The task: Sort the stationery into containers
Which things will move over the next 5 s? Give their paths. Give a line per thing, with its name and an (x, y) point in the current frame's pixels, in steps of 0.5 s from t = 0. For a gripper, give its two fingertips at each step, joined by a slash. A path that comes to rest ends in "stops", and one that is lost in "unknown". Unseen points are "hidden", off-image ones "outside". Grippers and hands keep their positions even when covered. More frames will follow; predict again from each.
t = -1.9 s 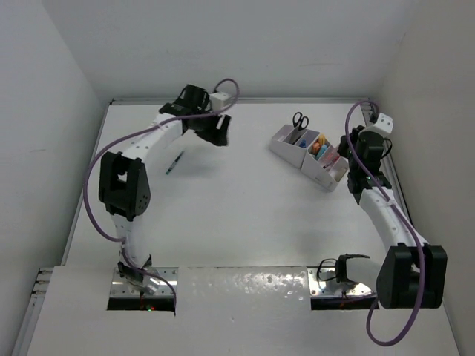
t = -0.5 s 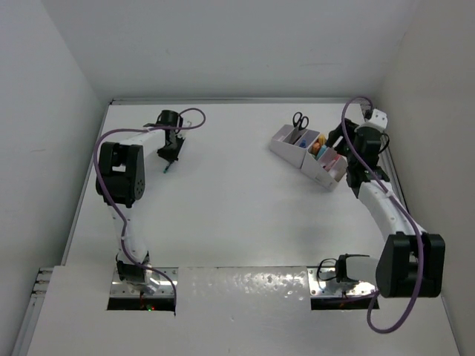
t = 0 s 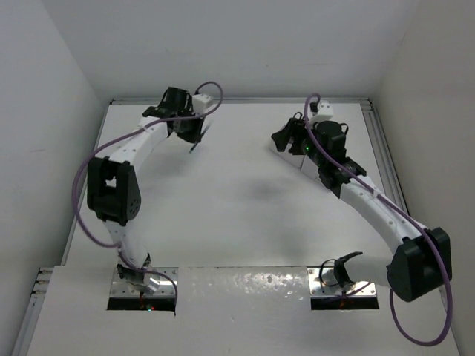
teal pen: (200, 138) (232, 130) (239, 143) (246, 149) (281, 148) (328, 143) (332, 151) (332, 160) stops
robot's left gripper: (199, 140)/(201, 141) (230, 133)/(232, 134) (238, 143)/(239, 145) (247, 151)/(248, 153) (239, 141)/(254, 160) (143, 123)/(170, 127) (100, 146)/(128, 142) (69, 147)/(101, 144) (128, 175)/(142, 183) (138, 184)/(148, 194) (133, 187)/(143, 197)
robot's right gripper: (274, 135)/(292, 135) (243, 133)/(259, 135) (245, 129)/(259, 132) (248, 132)/(251, 134) (262, 132)/(263, 132) (338, 120)/(340, 121) (339, 140)/(341, 141) (325, 130)/(350, 139) (313, 127)/(338, 130) (313, 132)/(335, 135) (332, 137)/(339, 140)

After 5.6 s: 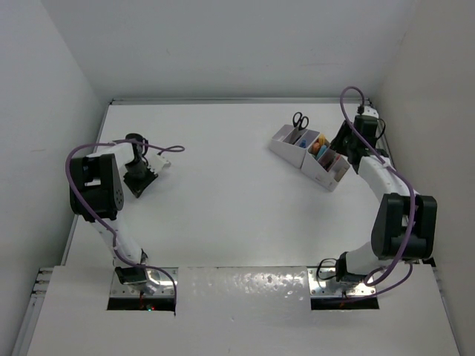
robot's left gripper: (135, 194)/(138, 197) (132, 191)/(141, 199) (150, 142)/(164, 151) (208, 102)/(223, 119) (231, 112)/(243, 129) (215, 148)/(226, 163) (158, 154)/(173, 165) (111, 144)/(130, 153) (122, 151)/(138, 163) (139, 139)/(152, 149) (138, 137)/(151, 147)
robot's right gripper: (333, 143)/(341, 146) (332, 146)/(343, 150) (338, 106)/(351, 110) (325, 74)/(342, 79) (342, 61)/(360, 69) (343, 89)/(367, 96) (339, 120)/(363, 123) (283, 117)/(301, 116) (323, 132)/(328, 134) (339, 148)/(350, 154) (334, 149)/(349, 154)

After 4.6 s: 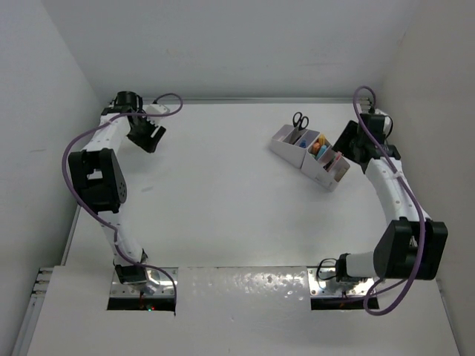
robot's left gripper: (140, 141)/(153, 151) (137, 137)/(150, 146) (133, 136)/(147, 145) (131, 133)/(145, 143) stops
robot's right gripper: (337, 147)/(351, 155) (334, 148)/(350, 153) (332, 150)/(342, 152) (331, 147)/(338, 149) (331, 149)/(338, 150) (330, 153)/(333, 154) (332, 144)/(334, 145) (339, 140)/(341, 140) (329, 147)/(344, 151) (332, 138)/(344, 141) (344, 142)/(345, 142)

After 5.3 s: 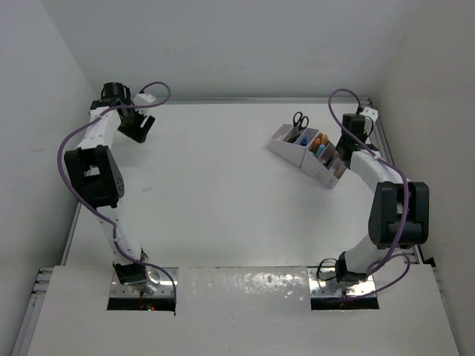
clear pen cap: (147, 189) (147, 189) (147, 189) (147, 189) (147, 189) (147, 189) hidden hidden hidden (184, 144) (276, 118)
robot's left gripper: (130, 131)/(144, 140) (129, 131)/(144, 140) (129, 131)/(144, 140) (130, 131)/(144, 140) (133, 132)/(147, 140) (132, 133)/(146, 142) (131, 175)/(139, 189) (141, 180)/(148, 193) (145, 189)/(147, 192) (180, 141)/(181, 143) (271, 120)/(273, 122)
robot's right gripper: (349, 146)/(350, 147) (344, 146)/(345, 147) (335, 141)/(336, 141) (336, 144)/(336, 144) (334, 154)/(335, 154) (335, 151)/(336, 152) (333, 145)/(336, 146) (336, 150)/(340, 152) (338, 152)/(343, 154) (343, 151)/(348, 153) (325, 141)/(332, 143)

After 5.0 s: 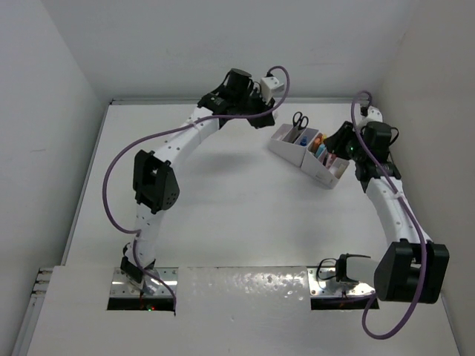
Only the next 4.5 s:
clear pen cap: (275, 118) (283, 127) (283, 129) (283, 129) hidden hidden hidden hidden hidden (335, 146)
robot's left gripper: (271, 120)/(273, 122) (281, 130)/(282, 133) (282, 131)/(283, 133) (282, 131)/(283, 134) (280, 129)/(281, 131) (263, 126)/(276, 142) (213, 128)/(232, 141) (197, 123)/(218, 133) (145, 131)/(171, 136) (116, 168)/(143, 165)
robot's right gripper: (325, 140)/(332, 143) (291, 123)/(298, 124) (282, 125)/(288, 127) (285, 122)/(290, 124) (282, 122)/(283, 122) (317, 130)/(317, 131) (333, 148)/(334, 148) (323, 150)/(341, 159) (348, 166)/(371, 182) (369, 198)/(386, 222)

